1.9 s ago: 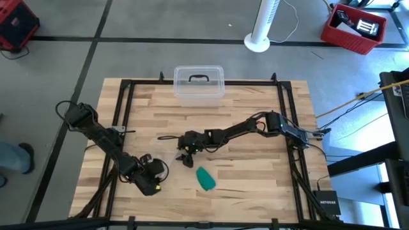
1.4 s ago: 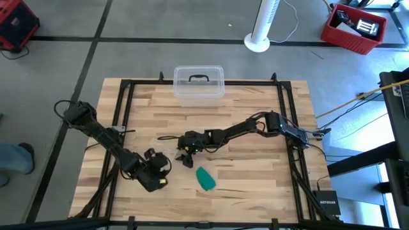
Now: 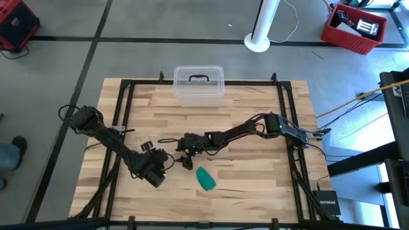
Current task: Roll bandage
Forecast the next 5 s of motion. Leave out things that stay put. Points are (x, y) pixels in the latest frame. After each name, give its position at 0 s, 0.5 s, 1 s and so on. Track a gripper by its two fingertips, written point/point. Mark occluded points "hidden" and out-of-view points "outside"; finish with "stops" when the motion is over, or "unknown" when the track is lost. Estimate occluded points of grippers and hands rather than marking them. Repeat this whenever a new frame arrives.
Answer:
clear zip bag: (153, 148) (151, 144) (150, 140) (151, 140) (152, 139) (151, 137) (150, 136) (150, 134) (159, 140) (167, 144) (166, 142)
robot's left gripper: (160, 154)/(163, 160) (159, 152)/(161, 155) (159, 152)/(159, 152) (158, 151)/(159, 153) (153, 148)/(156, 154) (152, 145)/(155, 151) (148, 140)/(151, 144) (152, 143)/(152, 143) (163, 149)/(163, 149) (170, 150)/(170, 150) (171, 147)/(171, 147)
robot's right gripper: (176, 162)/(177, 153) (176, 162)/(177, 153) (177, 174)/(175, 164) (173, 171)/(171, 159) (178, 162)/(178, 151) (178, 163)/(178, 153) (178, 164)/(178, 153) (178, 164)/(178, 154) (174, 170)/(170, 158) (173, 162)/(170, 151) (181, 164)/(177, 154)

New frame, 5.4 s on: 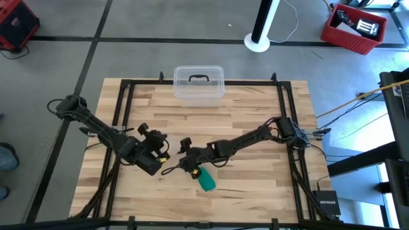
green bandage: (205, 179) (205, 179) (205, 179) (205, 179) (205, 179) (204, 177) (200, 172) (184, 161) (176, 155) stops
clear zip bag: (166, 139) (170, 139) (173, 139) (174, 139) (174, 140) (175, 140) (178, 142) (179, 146) stops
robot's left gripper: (166, 134)/(166, 134) (171, 139)/(171, 139) (173, 141)/(173, 141) (173, 142)/(173, 142) (173, 144)/(173, 144) (174, 144)/(174, 144) (176, 149)/(176, 149) (177, 156)/(177, 156) (179, 155)/(179, 155) (178, 151)/(178, 151) (180, 154)/(180, 154)
robot's right gripper: (181, 167)/(177, 156) (180, 167)/(178, 155) (179, 160)/(178, 148) (199, 170)/(199, 157) (202, 173)/(208, 161) (199, 177)/(204, 168) (192, 167)/(192, 165) (172, 157)/(173, 154) (171, 153)/(171, 150) (171, 155)/(172, 152) (171, 151)/(172, 148)

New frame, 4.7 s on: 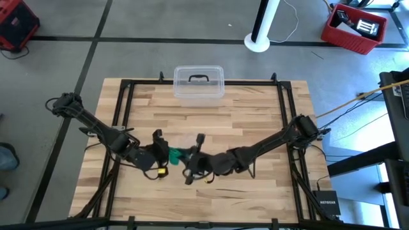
green bandage: (176, 155) (176, 153) (177, 157) (178, 158) (181, 162) (186, 160) (186, 155) (192, 158) (194, 162) stops
clear zip bag: (182, 145) (182, 146) (183, 147) (184, 147) (189, 146) (190, 148) (189, 147) (192, 154) (193, 158) stops
robot's left gripper: (179, 151)/(179, 151) (180, 155)/(180, 155) (182, 154)/(182, 154) (183, 153)/(183, 153) (184, 155)/(184, 155) (182, 162)/(182, 162) (182, 163)/(182, 163) (185, 157)/(185, 157) stops
robot's right gripper: (173, 153)/(174, 150) (169, 156)/(169, 153) (171, 158)/(172, 155) (172, 163)/(173, 160) (175, 162)/(175, 160) (180, 161)/(179, 159) (180, 153)/(180, 150) (187, 147)/(188, 144) (185, 162)/(186, 158) (187, 166)/(186, 153) (192, 160)/(193, 146)

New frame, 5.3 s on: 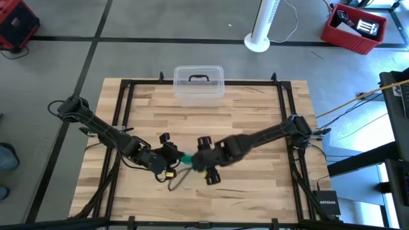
green bandage: (192, 161) (193, 164) (195, 167) (197, 168) (201, 161) (201, 158) (206, 159) (208, 161) (211, 162) (210, 165) (207, 168)
clear zip bag: (193, 160) (195, 163) (196, 166) (198, 167) (202, 161) (202, 158) (206, 159) (207, 160) (207, 161) (206, 163) (205, 166)
robot's left gripper: (185, 155)/(185, 155) (184, 160)/(184, 160) (186, 157)/(186, 157) (192, 160)/(192, 160) (195, 159)/(195, 159) (196, 157)/(196, 157) (200, 156)/(200, 156) (200, 160)/(200, 160) (196, 161)/(196, 162) (185, 158)/(186, 164) (187, 159)/(188, 164)
robot's right gripper: (200, 169)/(197, 155) (199, 165)/(198, 151) (210, 170)/(207, 157) (229, 173)/(225, 160) (227, 169)/(223, 155) (227, 169)/(223, 155) (225, 170)/(221, 156) (212, 167)/(209, 154) (208, 161)/(208, 160) (211, 161)/(211, 161) (211, 164)/(211, 164)

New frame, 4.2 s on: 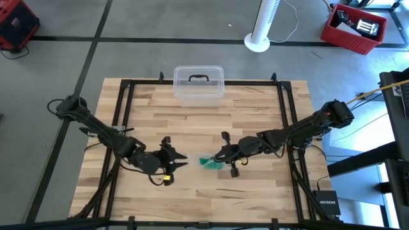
green bandage: (212, 163) (209, 166) (206, 169) (206, 170) (208, 172) (208, 172) (207, 171) (206, 169) (203, 165) (198, 159) (193, 158)
clear zip bag: (207, 162) (206, 165) (205, 167) (204, 168) (205, 169) (206, 169) (205, 168) (204, 167) (202, 165) (198, 159) (194, 157)
robot's left gripper: (188, 159)/(188, 163) (186, 157)/(187, 162) (188, 161)/(189, 165) (185, 166)/(185, 171) (186, 168)/(185, 172) (187, 164)/(187, 168) (187, 165)/(187, 169) (187, 163)/(187, 168) (187, 162)/(187, 163) (185, 161)/(185, 161) (187, 157)/(187, 157)
robot's right gripper: (211, 159)/(211, 158) (211, 162)/(211, 162) (210, 165)/(210, 164) (209, 165)/(209, 165) (210, 166)/(210, 166) (209, 166)/(209, 166) (207, 164)/(207, 164) (207, 164)/(207, 164) (207, 163)/(207, 163) (220, 161)/(219, 154) (192, 158)/(191, 149)

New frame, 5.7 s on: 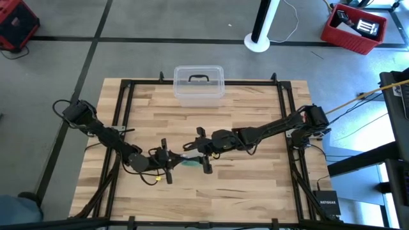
green bandage: (191, 161) (191, 162) (191, 163) (192, 163) (191, 164) (189, 165) (184, 167) (179, 169) stops
clear zip bag: (192, 158) (192, 158) (192, 159) (192, 160) (192, 161) (190, 162) (187, 164) stops
robot's right gripper: (185, 159)/(184, 150) (185, 159)/(184, 150) (185, 159)/(184, 150) (185, 160)/(184, 150) (184, 164)/(183, 153) (183, 160)/(183, 155) (186, 158)/(185, 157) (190, 158)/(190, 157) (195, 161)/(195, 160) (192, 160)/(191, 152) (189, 160)/(189, 154)

